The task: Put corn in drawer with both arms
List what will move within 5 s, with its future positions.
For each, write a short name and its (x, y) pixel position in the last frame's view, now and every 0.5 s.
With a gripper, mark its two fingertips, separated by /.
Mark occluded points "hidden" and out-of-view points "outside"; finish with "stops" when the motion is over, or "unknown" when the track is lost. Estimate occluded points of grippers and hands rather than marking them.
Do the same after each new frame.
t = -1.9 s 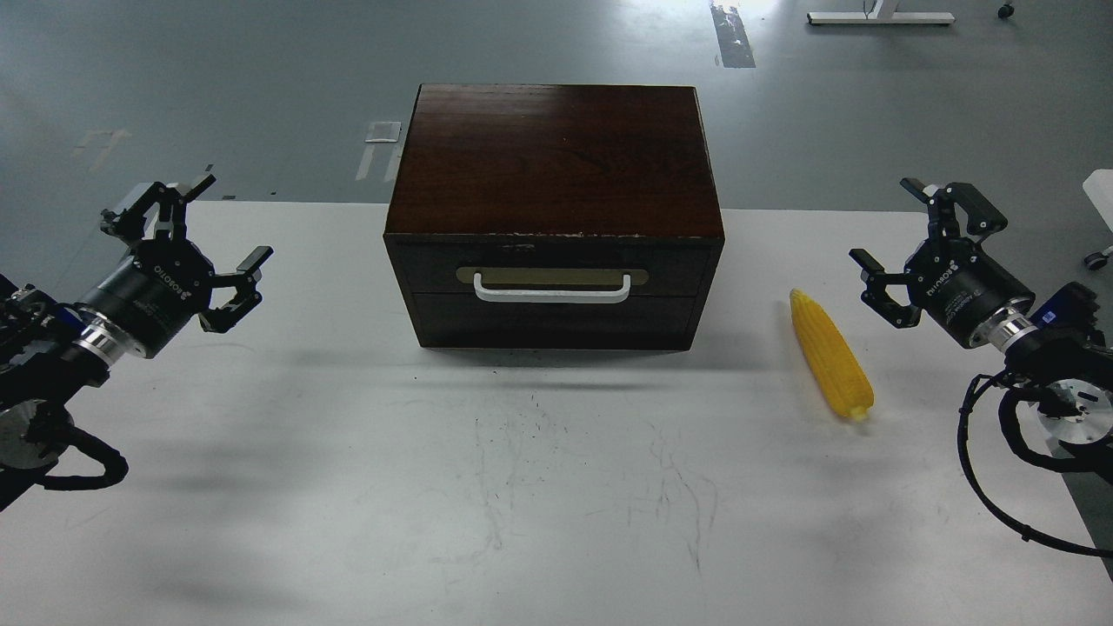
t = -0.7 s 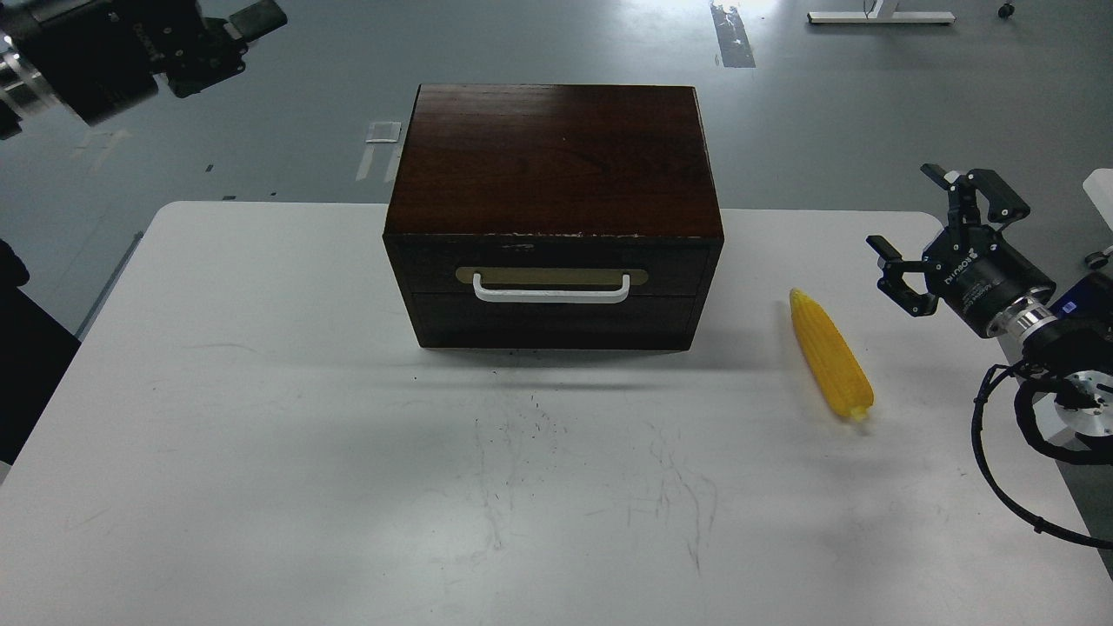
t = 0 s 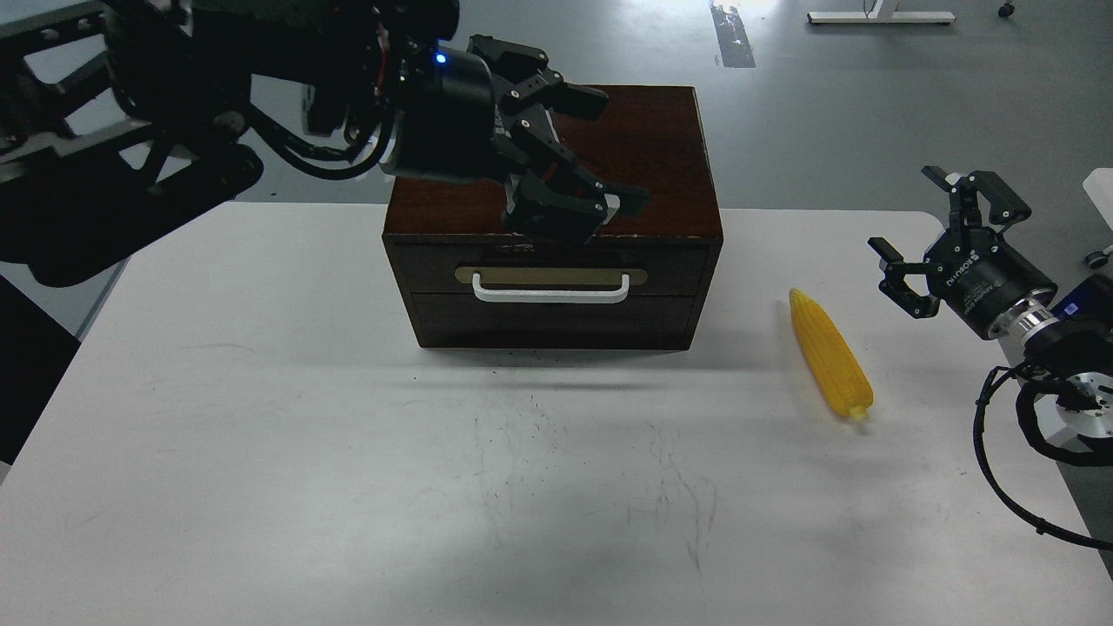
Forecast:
wooden drawer with white handle: (553, 275) (553, 275) (553, 275) (553, 275) (553, 275) (553, 275) (552, 285) (549, 303) (547, 315) stops
robot's left gripper: (646, 223)/(614, 135) (608, 329)/(602, 243) (585, 351)/(580, 272) (565, 356)/(560, 279) (563, 354)/(557, 277) (556, 365)/(551, 290) (557, 388)/(555, 311) (552, 435)/(559, 353) (535, 479)/(549, 392) (533, 466)/(547, 378) (532, 476)/(546, 389)
robot's right gripper: (934, 173)/(881, 237) (934, 174)/(881, 238) (939, 172)/(886, 236) (942, 171)/(888, 236) (946, 171)/(892, 236) (953, 167)/(898, 232) (955, 167)/(899, 232) (957, 168)/(901, 233) (959, 170)/(903, 235) (965, 168)/(909, 233) (967, 166)/(910, 232)

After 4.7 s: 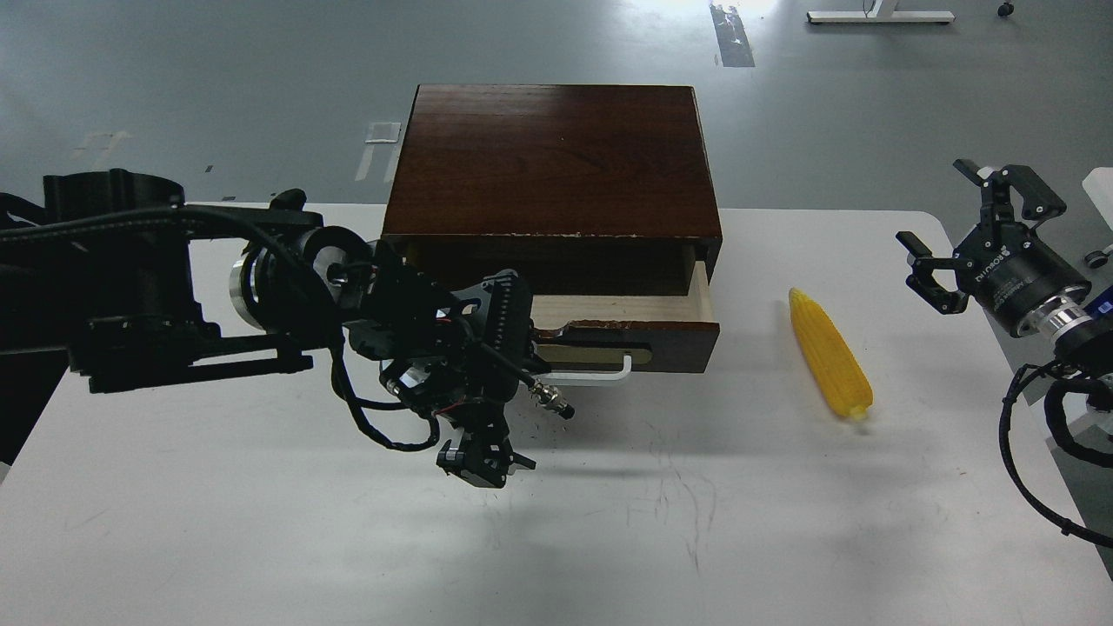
robot's left gripper: (531, 467)/(544, 380) (534, 479)/(548, 392) (542, 486)/(557, 399) (537, 481)/(551, 394) (522, 471)/(540, 387) (511, 465)/(532, 381) (533, 449)/(555, 362) (542, 404)/(562, 311) (571, 250)/(532, 181) (370, 32)/(376, 114) (231, 94)/(273, 179)
robot's right gripper: (966, 166)/(909, 231) (967, 166)/(910, 232) (967, 167)/(910, 232) (965, 171)/(909, 236) (964, 172)/(908, 237) (961, 173)/(905, 238) (963, 171)/(907, 235) (967, 171)/(910, 235) (970, 172)/(913, 237) (967, 178)/(914, 244) (947, 191)/(940, 254)

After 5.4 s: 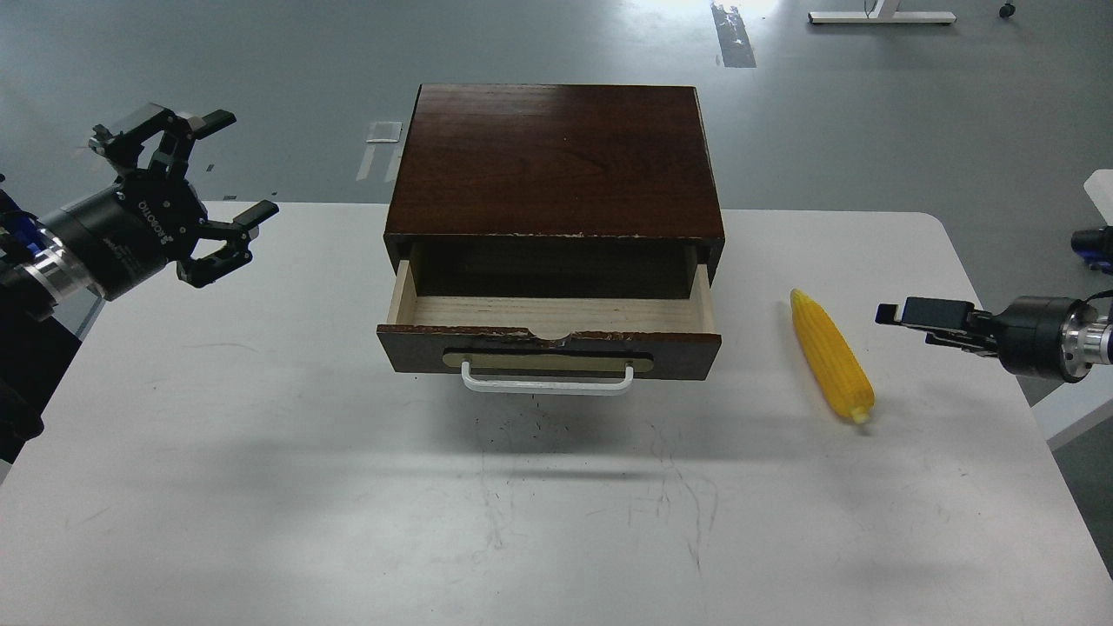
yellow corn cob: (831, 356) (831, 356) (833, 350) (832, 241) (706, 203) (551, 226) (535, 270) (533, 291) (530, 294) (560, 317) (563, 320)
robot's left gripper: (221, 110)/(267, 193) (218, 112)/(263, 195) (215, 108)/(262, 192) (215, 107)/(262, 191) (215, 96)/(263, 180) (212, 94)/(261, 179) (211, 93)/(260, 178) (206, 85)/(257, 171) stops
robot's right gripper: (883, 305)/(927, 329) (832, 345)/(878, 354) (828, 363)/(839, 365) (834, 264)/(837, 264) (669, 112)/(673, 109) (566, 235)/(568, 230) (571, 288)/(572, 279) (565, 318)/(570, 283) (559, 322)/(566, 273) (546, 306)/(555, 249) (528, 94)/(579, 52)

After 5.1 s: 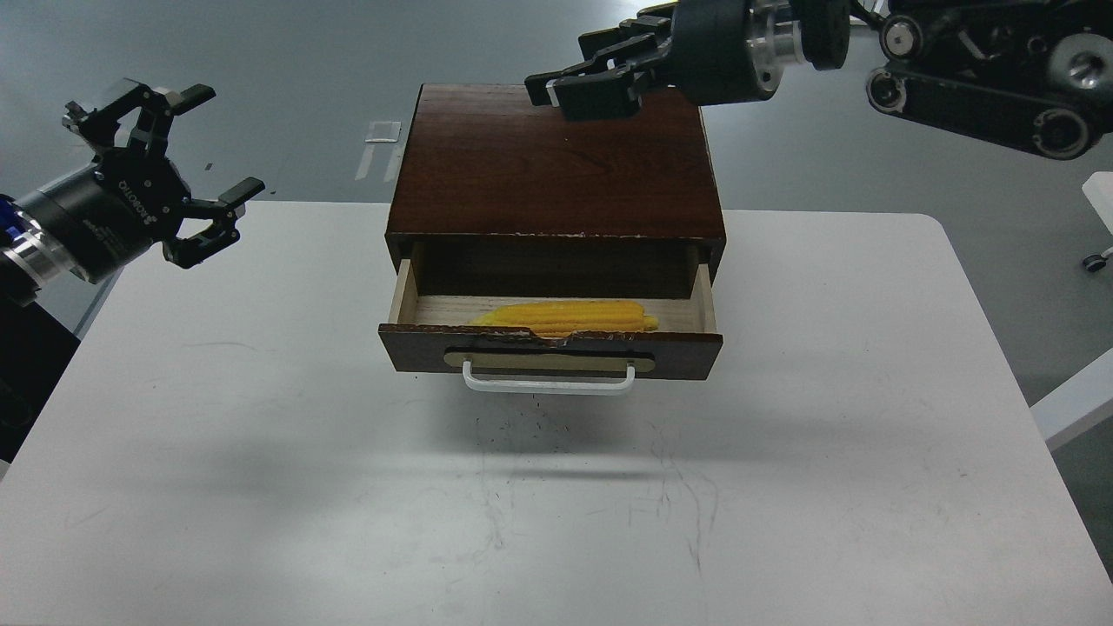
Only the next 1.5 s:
robot's left gripper: (200, 84)/(252, 170) (201, 87)/(252, 173) (204, 103)/(254, 187) (217, 117)/(265, 199)
robot's right gripper: (557, 73)/(611, 47) outside/(836, 60) (945, 116)/(896, 186) (888, 178)/(842, 241)

